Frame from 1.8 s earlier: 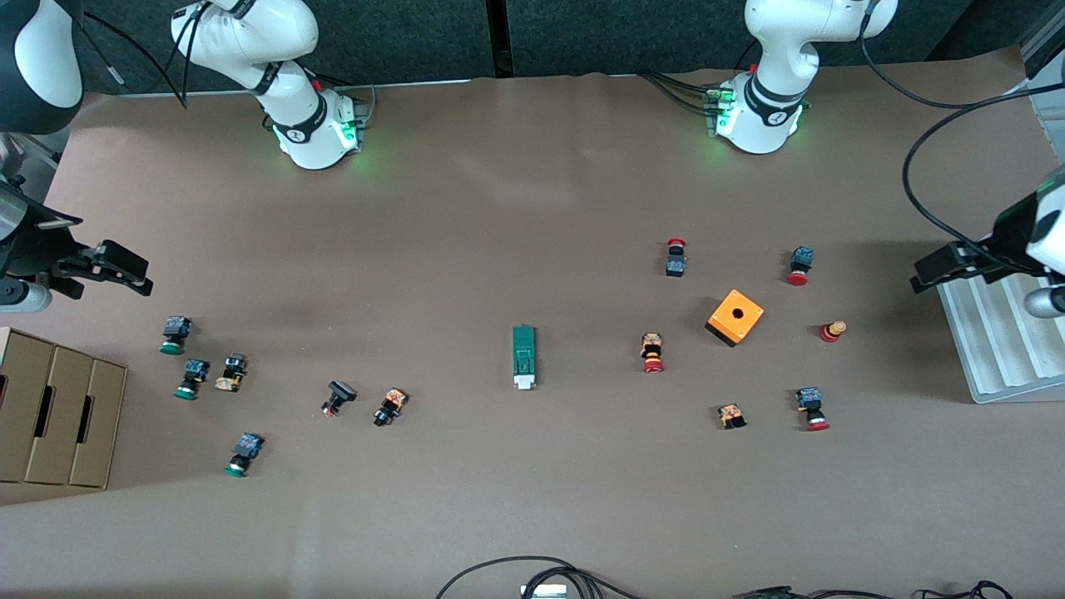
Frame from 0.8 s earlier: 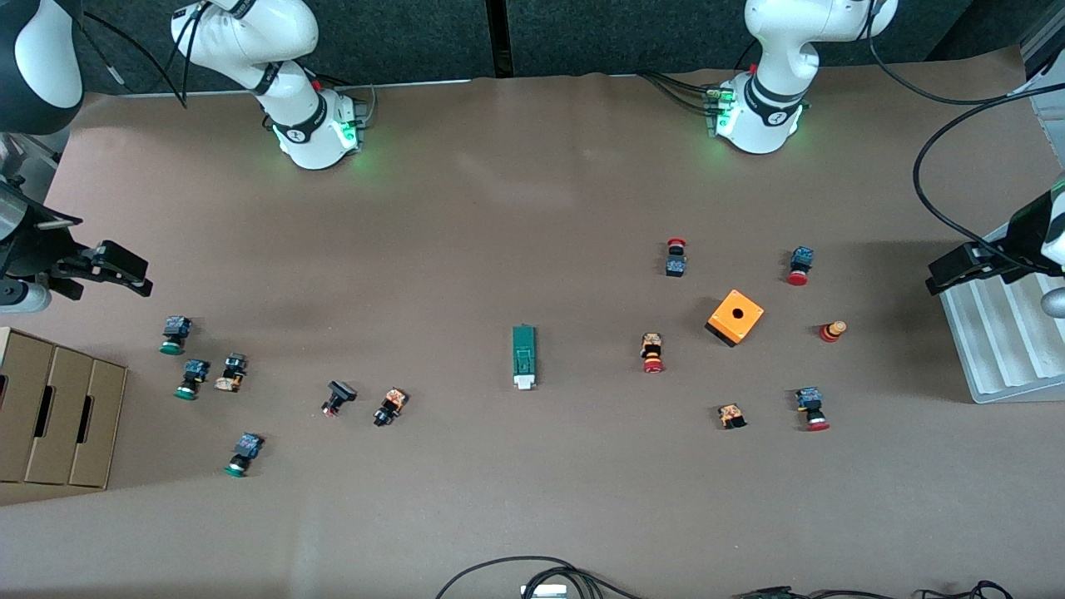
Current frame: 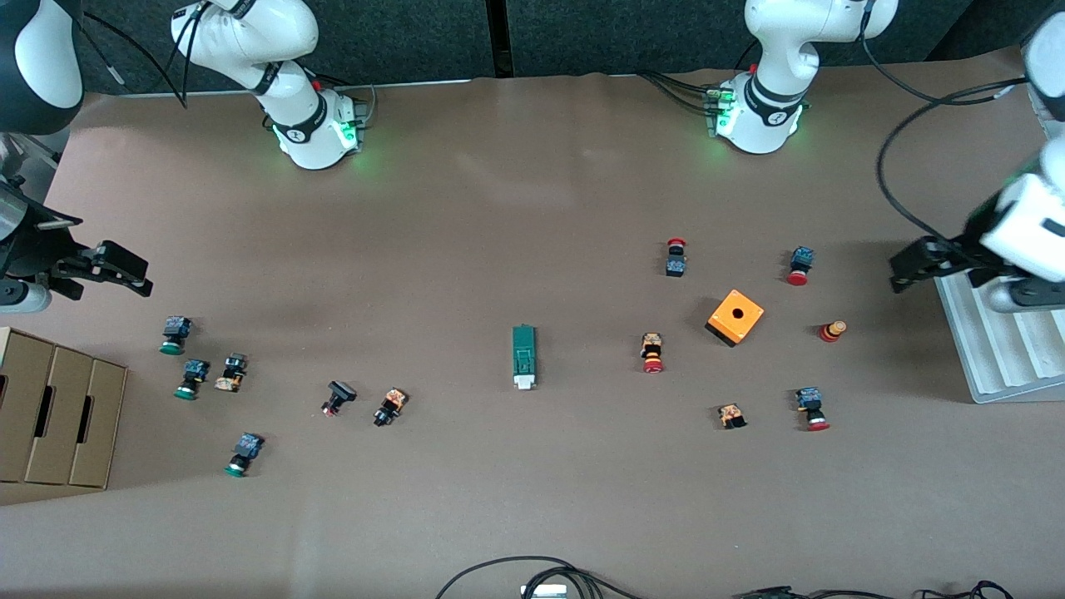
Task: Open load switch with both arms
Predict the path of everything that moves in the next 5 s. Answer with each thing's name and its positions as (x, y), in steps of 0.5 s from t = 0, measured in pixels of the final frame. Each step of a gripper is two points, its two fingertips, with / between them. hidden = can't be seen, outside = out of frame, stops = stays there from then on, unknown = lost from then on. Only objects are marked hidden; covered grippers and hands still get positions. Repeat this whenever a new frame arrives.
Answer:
robot's left gripper: (896, 287)/(966, 281) (777, 263)/(853, 273) (740, 270)/(809, 285) (693, 281)/(758, 301) (655, 294)/(723, 309) (575, 274)/(642, 278) (537, 281)/(598, 278) (504, 276)/(558, 270) (493, 295)/(542, 291) (503, 319)/(549, 315) (496, 325)/(540, 324)
robot's right gripper: (83, 295)/(147, 292) (84, 296)/(148, 293) (84, 296)/(148, 293) (83, 298)/(146, 299) (149, 313)/(200, 321) (246, 344)/(279, 377) (354, 364)/(376, 411) (424, 379)/(434, 431) (454, 378)/(459, 430) (463, 376)/(464, 429) (492, 365)/(491, 414)

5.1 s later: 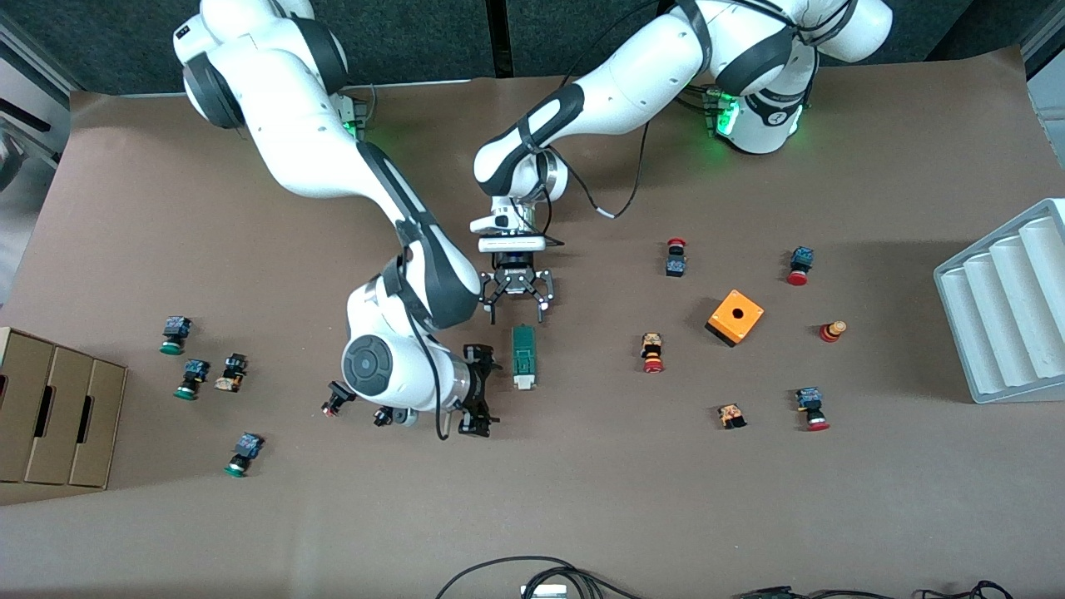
robot's left gripper: (495, 327)/(538, 326) (494, 335)/(537, 336) (501, 345)/(544, 346) (499, 349)/(542, 350) (499, 345)/(542, 346) (496, 337)/(538, 337) (498, 337)/(535, 337) (507, 341)/(534, 340) stops
robot's right gripper: (497, 371)/(495, 418) (519, 369)/(515, 412) (535, 357)/(532, 396) (534, 360)/(532, 393) (530, 361)/(529, 390) (529, 366)/(528, 389) (527, 366)/(526, 389) (527, 365)/(526, 388) (527, 366)/(527, 386) (527, 364)/(527, 383) (531, 357)/(531, 376)

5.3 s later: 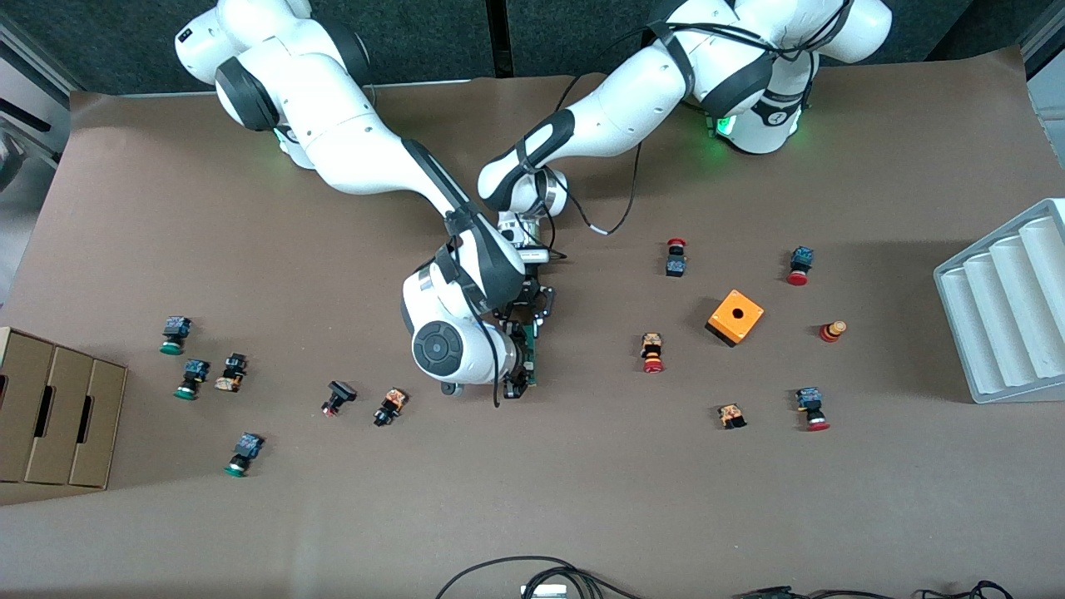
robot's right gripper: (529, 353)/(529, 372) (526, 350)/(527, 367) (525, 343)/(526, 359) (524, 337)/(525, 352) (524, 335)/(525, 349) (524, 332)/(525, 345) (524, 332)/(525, 343) (524, 332)/(525, 343) (522, 330)/(524, 348) (437, 322)/(454, 369) (212, 285)/(255, 312)

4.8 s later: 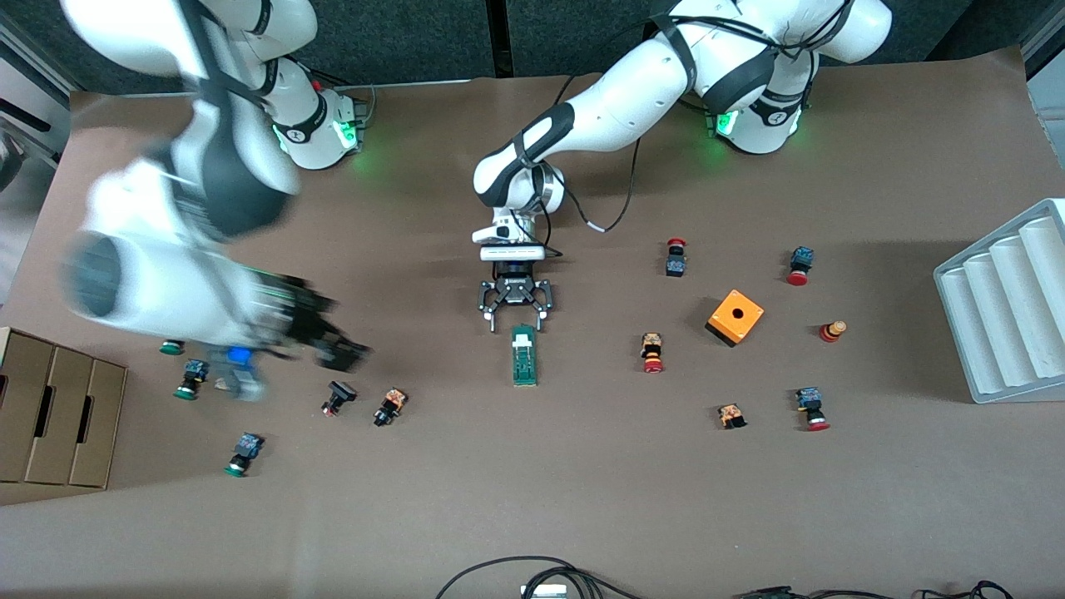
robot's left gripper: (494, 335)/(537, 334) (487, 319)/(532, 315) (475, 284)/(524, 276) (470, 242)/(523, 234) (490, 221)/(550, 213) (540, 206)/(608, 202) (635, 237)/(713, 238) (758, 283)/(836, 280) (908, 305)/(983, 304) (894, 309)/(963, 308) (901, 309)/(970, 306)
robot's right gripper: (328, 308)/(359, 350) (110, 264)/(163, 273) (50, 274)/(107, 275) (70, 291)/(128, 290) (65, 291)/(124, 290) (78, 292)/(137, 289) stops

